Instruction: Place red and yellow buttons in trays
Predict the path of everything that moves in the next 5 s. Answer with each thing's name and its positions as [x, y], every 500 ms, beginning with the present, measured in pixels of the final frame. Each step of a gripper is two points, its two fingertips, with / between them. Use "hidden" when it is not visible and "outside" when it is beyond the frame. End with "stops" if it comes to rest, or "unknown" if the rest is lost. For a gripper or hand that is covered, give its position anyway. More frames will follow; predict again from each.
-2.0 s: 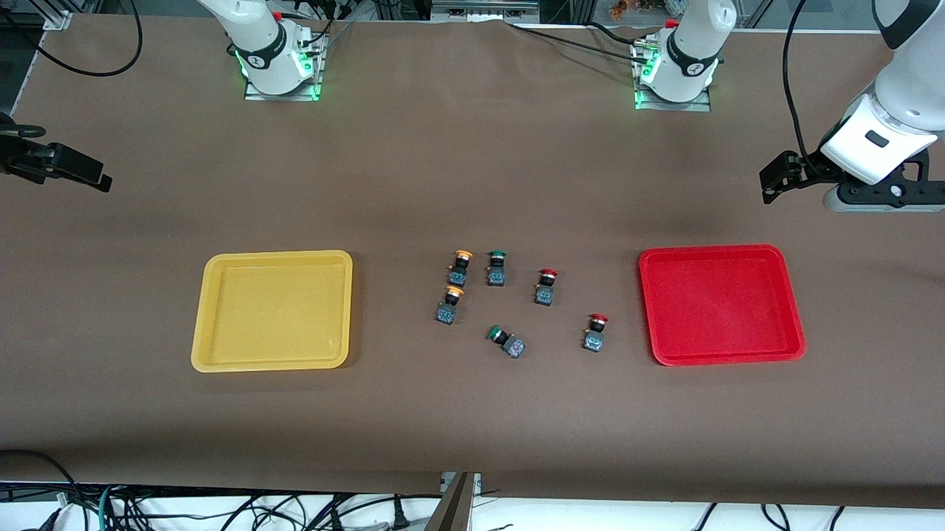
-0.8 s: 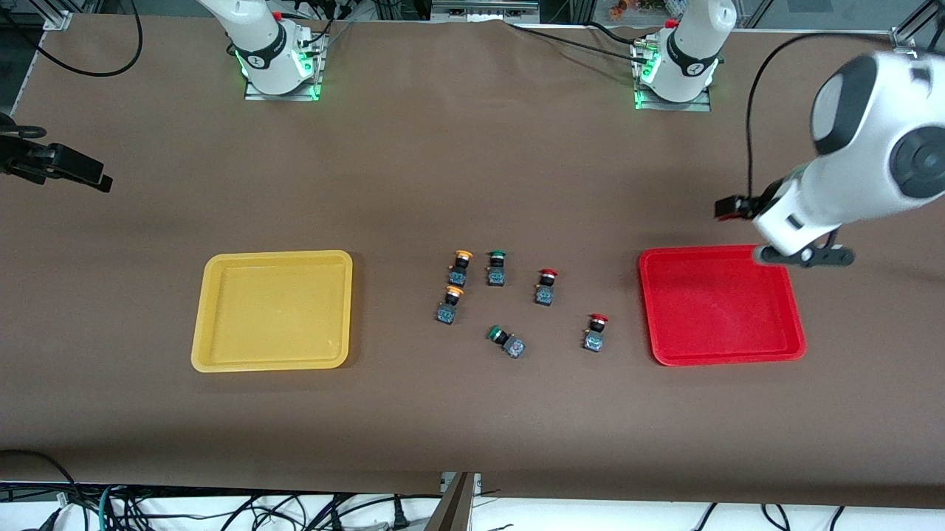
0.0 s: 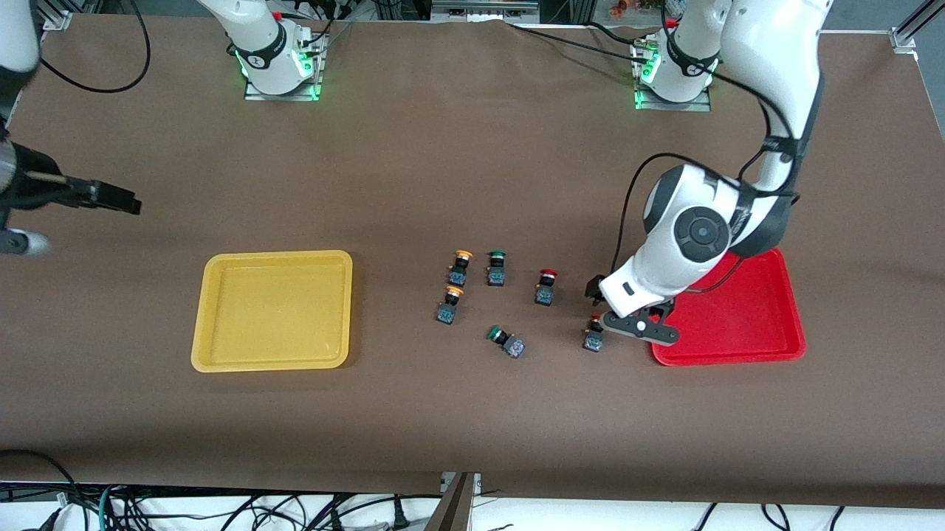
red push button: [595, 333] hidden hidden hidden hidden hidden hidden [700, 301] stops
yellow push button: [449, 305] [449, 305] [449, 305] [449, 305] [449, 305] [448, 306] [396, 318] [342, 328] [253, 315] [240, 311] [240, 308]
robot's left gripper: [595, 304]/[638, 315] [577, 328]/[615, 341] [575, 331]/[602, 341] [591, 330]/[608, 338] [674, 290]/[692, 298] [687, 295]/[708, 306] [640, 285]/[678, 306] [546, 274]/[583, 286] [526, 282]/[563, 293] [534, 292]/[560, 300] [585, 300]/[602, 305]
robot's right gripper: [86, 205]/[141, 211] [192, 269]/[240, 275] [339, 297]/[379, 312] [400, 295]/[437, 309] [419, 295]/[455, 308] [427, 303]/[460, 314] [428, 314]/[444, 318] [325, 335]/[343, 336] [237, 318]/[256, 317] [214, 315]/[231, 314] [226, 310]/[243, 310]

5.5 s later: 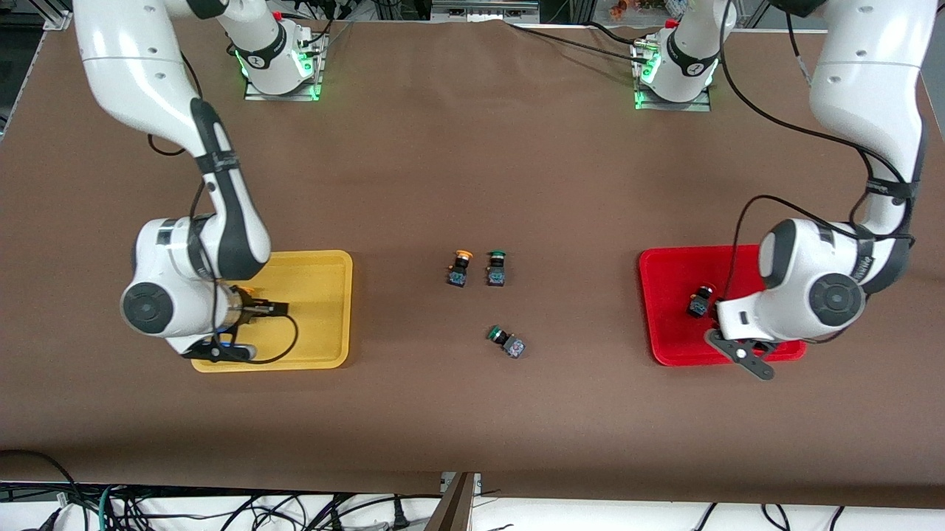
yellow push button: [459, 268] [459, 268] [459, 268] [459, 268] [449, 275] [432, 282] [386, 291] [339, 300] [307, 307] stops
robot's left gripper: [714, 323]/[730, 334] [719, 332]/[743, 351] [740, 291]/[782, 319] [776, 217]/[831, 237] [785, 224]/[846, 224] [784, 210]/[845, 210] stops
robot's right gripper: [238, 306]/[278, 309] [335, 281]/[374, 292] [397, 270]/[433, 284] [435, 265]/[469, 279] [447, 266]/[467, 274] [410, 286]/[428, 290] [303, 308]/[322, 310] [289, 305]/[314, 307] [222, 288]/[267, 290] [142, 228]/[195, 230] [81, 165]/[141, 168]

